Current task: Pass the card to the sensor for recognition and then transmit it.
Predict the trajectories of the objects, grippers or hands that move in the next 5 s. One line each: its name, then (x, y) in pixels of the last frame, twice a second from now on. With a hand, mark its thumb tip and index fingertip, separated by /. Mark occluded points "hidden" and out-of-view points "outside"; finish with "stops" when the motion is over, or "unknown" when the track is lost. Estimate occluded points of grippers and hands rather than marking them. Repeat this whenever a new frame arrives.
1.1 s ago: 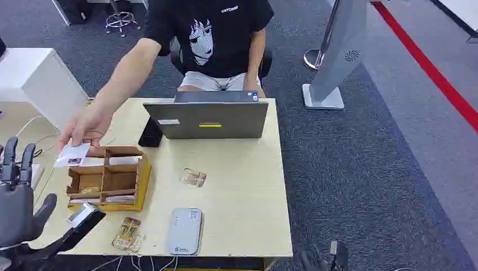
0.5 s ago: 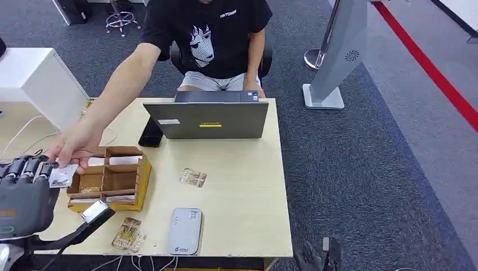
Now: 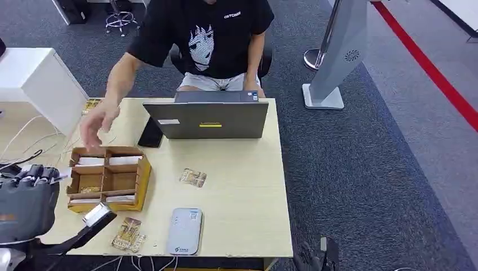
white ID card: (58, 174) hidden (145, 207) hidden hidden hidden hidden (93, 182) (103, 148) (122, 109) (115, 108)
yellow printed card: (93, 106) (93, 106) (95, 100) (109, 176) (102, 194) hidden hidden hidden hidden hidden hidden
left robot hand: (52, 181)/(55, 173) (111, 204)/(116, 195) (144, 210)/(150, 201) (166, 220)/(176, 211) (169, 226)/(179, 212) (146, 216)/(154, 202) (118, 202)/(123, 191) (90, 189)/(94, 179) (89, 208)/(93, 181) (95, 235)/(99, 188) (87, 224)/(89, 177)
human hand on the left: (105, 130)/(91, 149) (90, 108)/(84, 108) (93, 98)/(85, 100) (100, 173)/(100, 180) (101, 191)/(103, 198) (99, 188)/(96, 194) (97, 183)/(87, 187) (89, 177)/(73, 179) (102, 143)/(91, 145) (128, 103)/(122, 105) (100, 99)/(91, 100)

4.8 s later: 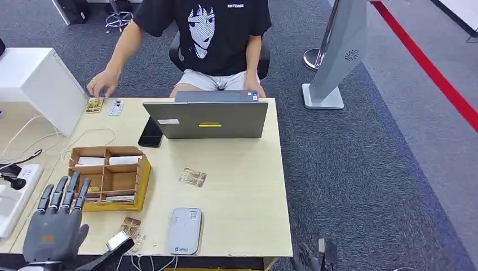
yellow printed card: hidden hidden hidden hidden (79, 202) (81, 194) (85, 159) (72, 148) (69, 135) (79, 120) (88, 105)
left robot hand: (86, 226)/(88, 179) (88, 222)/(90, 175) (93, 217)/(96, 171) (104, 215)/(109, 172) (114, 210)/(119, 179) (104, 197)/(108, 185) (78, 169)/(81, 158) (60, 159)/(60, 146) (49, 153)/(47, 138) outside outside
human hand on the left: (107, 96)/(97, 98) (90, 103)/(82, 103) (93, 112)/(85, 114) (135, 94)/(131, 97) (164, 81)/(163, 85) (169, 83)/(166, 87) (133, 79)/(129, 83) (89, 117)/(79, 119) (65, 134)/(53, 135) (73, 121)/(63, 121) (81, 108)/(73, 108)
human hand on the right: (247, 93)/(257, 100) (248, 92)/(258, 99) (249, 92)/(258, 99) (218, 92)/(220, 99) (191, 92)/(186, 99) (185, 86)/(179, 91) (195, 88)/(192, 94) (221, 88)/(224, 91) (238, 87)/(244, 90) (240, 87)/(247, 90) (243, 87)/(249, 91)

